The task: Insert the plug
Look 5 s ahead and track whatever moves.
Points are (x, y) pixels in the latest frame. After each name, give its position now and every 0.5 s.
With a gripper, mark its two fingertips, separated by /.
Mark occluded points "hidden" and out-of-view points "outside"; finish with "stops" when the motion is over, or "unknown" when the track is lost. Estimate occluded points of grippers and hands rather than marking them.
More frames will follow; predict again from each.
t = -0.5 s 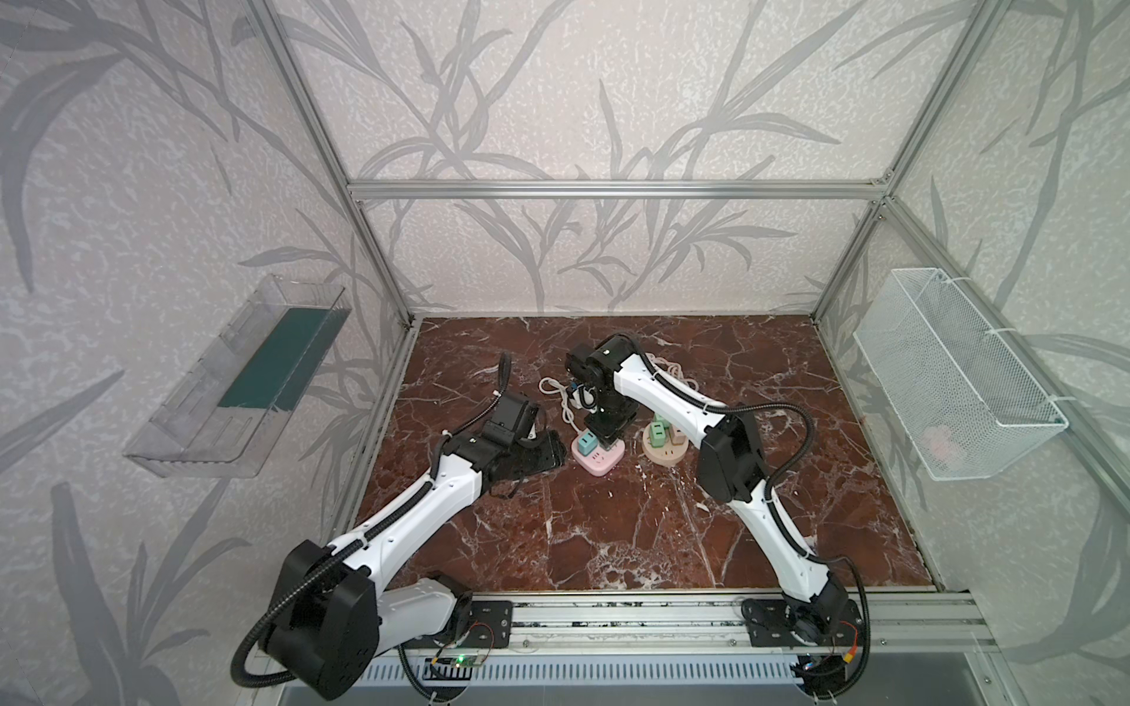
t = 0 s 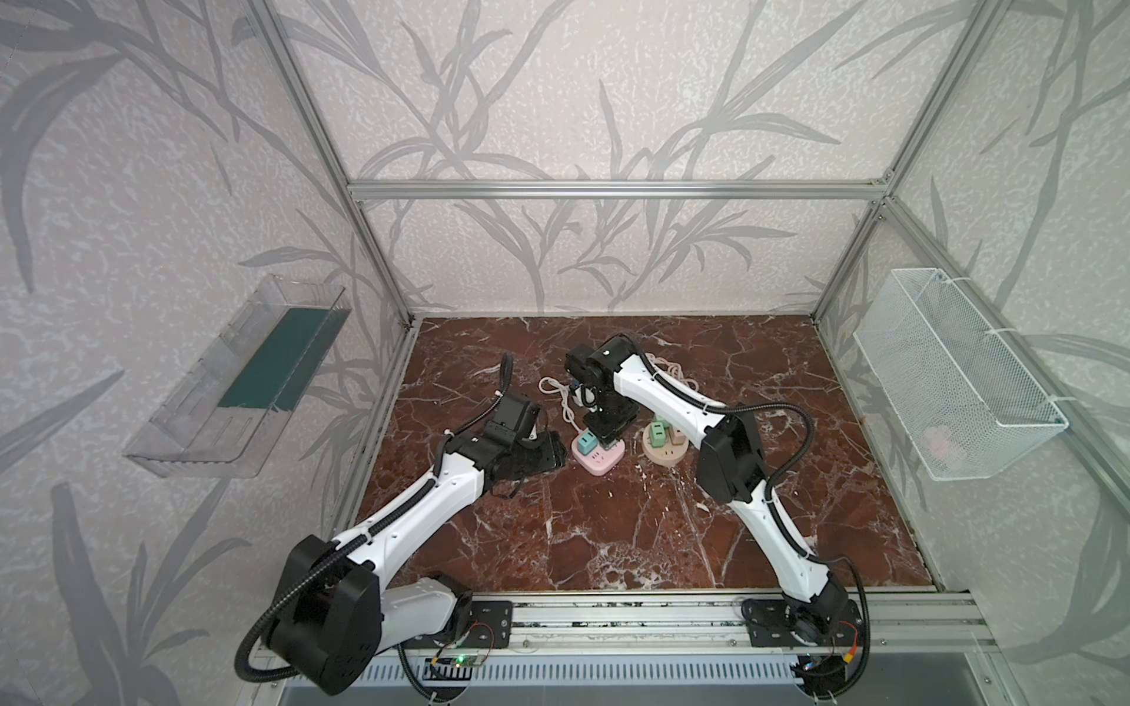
robot's left gripper: (540, 461)/(566, 453) (538, 463)/(564, 455) (536, 460)/(563, 453) (533, 460)/(560, 452) (532, 460)/(559, 452) (493, 438)/(536, 427) (461, 423)/(509, 414) (424, 431)/(468, 418) (440, 422)/(485, 414) stops
robot's right gripper: (603, 447)/(616, 436) (599, 442)/(616, 436) (595, 444)/(613, 441) (590, 437)/(611, 433) (588, 437)/(611, 432) (607, 399)/(634, 389) (672, 416)/(718, 402) (670, 424)/(715, 411) (716, 411)/(762, 402) (737, 410)/(782, 409) (729, 414)/(773, 412)

